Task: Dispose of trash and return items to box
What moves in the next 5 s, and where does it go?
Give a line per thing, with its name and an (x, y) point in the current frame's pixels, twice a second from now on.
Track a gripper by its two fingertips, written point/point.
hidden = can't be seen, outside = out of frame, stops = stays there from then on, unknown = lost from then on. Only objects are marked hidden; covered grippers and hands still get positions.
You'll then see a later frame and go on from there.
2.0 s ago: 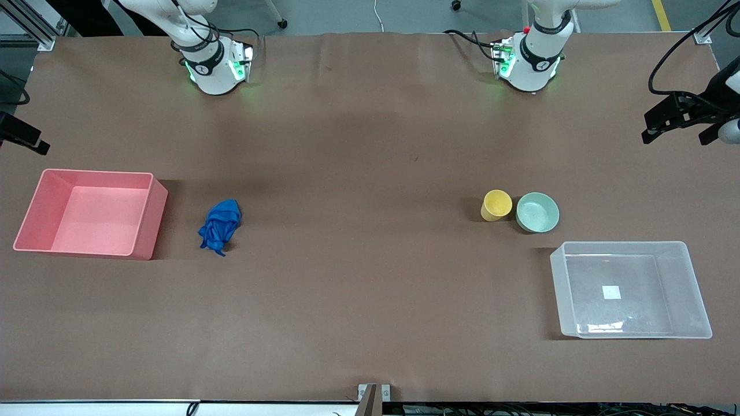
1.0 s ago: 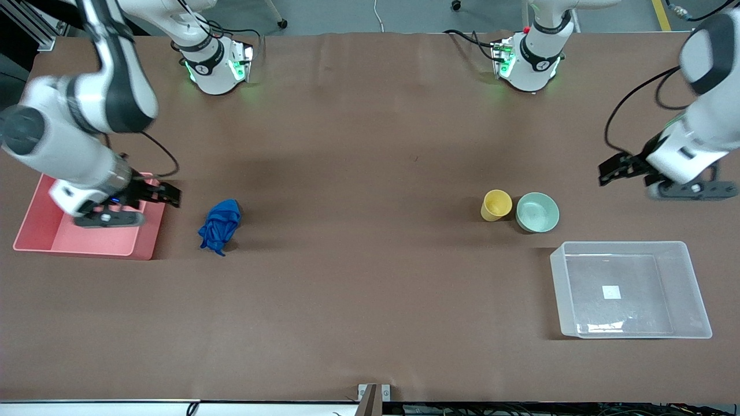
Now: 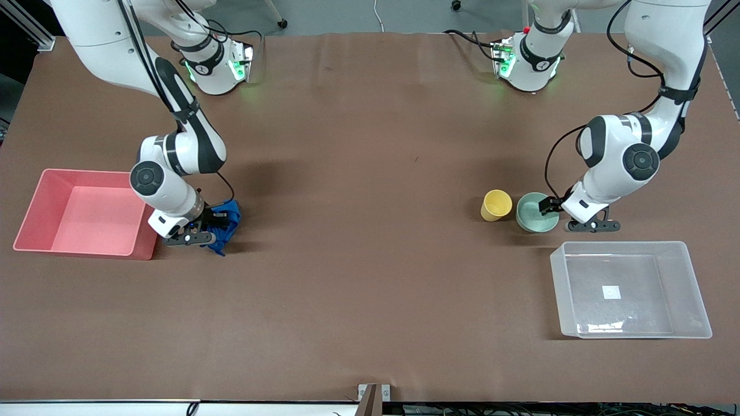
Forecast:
crumpled blue cloth: (220, 226) (212, 220) (152, 203) (86, 198) (121, 211) stops
mint green bowl: (538, 213) (538, 213) (549, 212) (583, 225) (616, 266) (603, 286) stops
robot's left gripper: (544, 213)/(572, 213) (544, 216)/(558, 216) (560, 215)/(561, 215) (606, 223)/(607, 223) (638, 272)/(639, 272) (624, 292)/(626, 292) (618, 291)/(629, 292) (648, 286)/(688, 290) (604, 216)/(644, 221) (526, 198)/(559, 206) (503, 213)/(532, 221)
robot's right gripper: (206, 229)/(224, 227) (217, 225)/(221, 225) (138, 197)/(143, 198) (64, 203)/(69, 203) (111, 211)/(117, 211) (87, 217)/(114, 215) (48, 197)/(93, 201) (37, 153)/(84, 160) outside/(42, 146) outside/(32, 153) outside/(34, 154)

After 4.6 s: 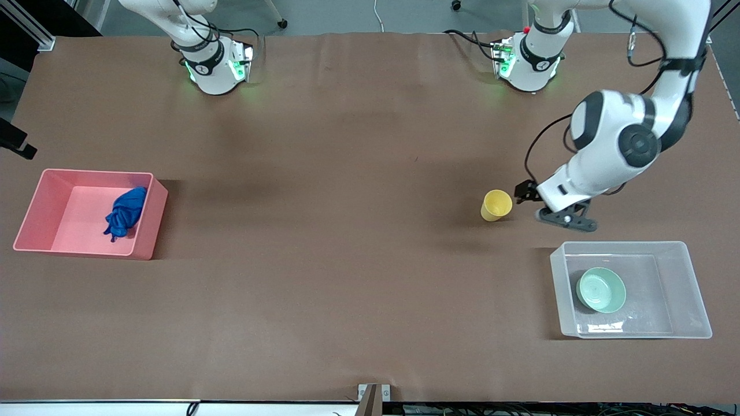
yellow cup: (496, 206) (496, 206) (497, 205) (508, 209) (559, 240) (602, 278) (603, 284) stops
robot's left gripper: (520, 201)/(553, 209) (501, 214)/(530, 222) (502, 213)/(511, 215) (511, 213)/(512, 213) (570, 248)/(571, 248) (615, 289)/(617, 289) (612, 288)/(617, 288) (637, 295)/(669, 298) (627, 227)/(672, 231) (637, 165)/(687, 171) (640, 158)/(688, 158)

